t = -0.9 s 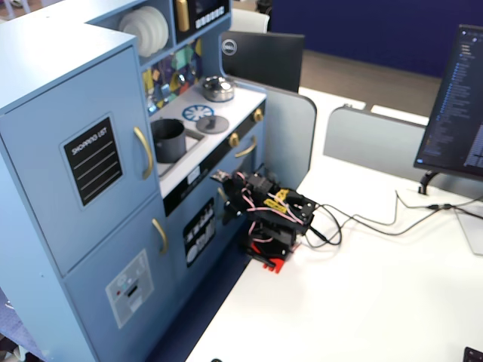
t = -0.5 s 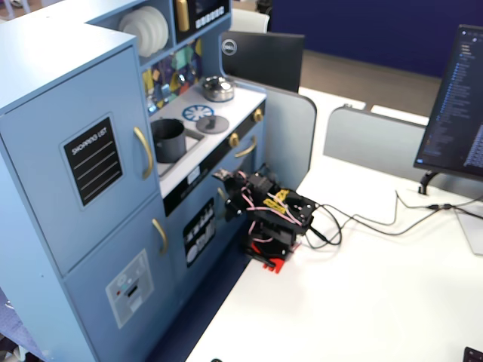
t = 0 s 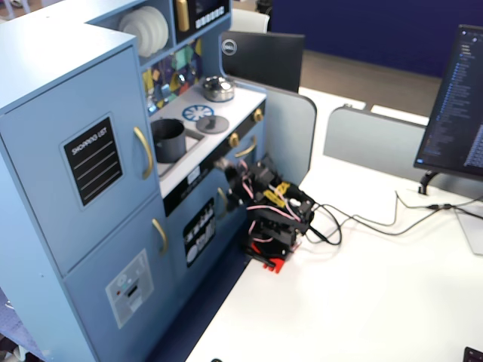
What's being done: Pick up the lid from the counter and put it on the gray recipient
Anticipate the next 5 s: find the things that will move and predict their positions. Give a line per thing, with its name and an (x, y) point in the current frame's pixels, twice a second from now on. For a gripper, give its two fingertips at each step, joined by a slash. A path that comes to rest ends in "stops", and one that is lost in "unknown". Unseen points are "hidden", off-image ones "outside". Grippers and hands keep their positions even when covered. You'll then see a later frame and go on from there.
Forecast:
gray pot lid: (212, 124) (212, 124) (212, 124) (212, 124) (212, 124) (213, 124) (215, 122) (210, 112) (184, 110) (168, 121) (167, 126)
black robot gripper: (217, 218)/(220, 216) (212, 141)/(215, 139) (208, 134)/(212, 132) (205, 127)/(208, 124) (201, 122)/(212, 120) (203, 119)/(214, 118) (209, 119)/(214, 117) (202, 110)/(208, 108) (179, 108)/(183, 105) (161, 122)/(165, 118) (158, 128)/(162, 123)

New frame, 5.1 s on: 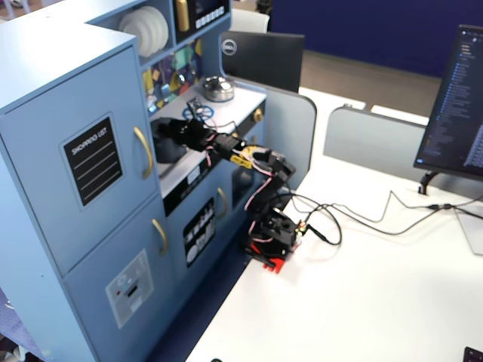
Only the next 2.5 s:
black robot gripper: (158, 128)/(162, 124) (156, 133)/(162, 121) (177, 162)/(183, 152) (215, 208)/(219, 206) (223, 224)/(226, 222) (223, 224)/(226, 222)

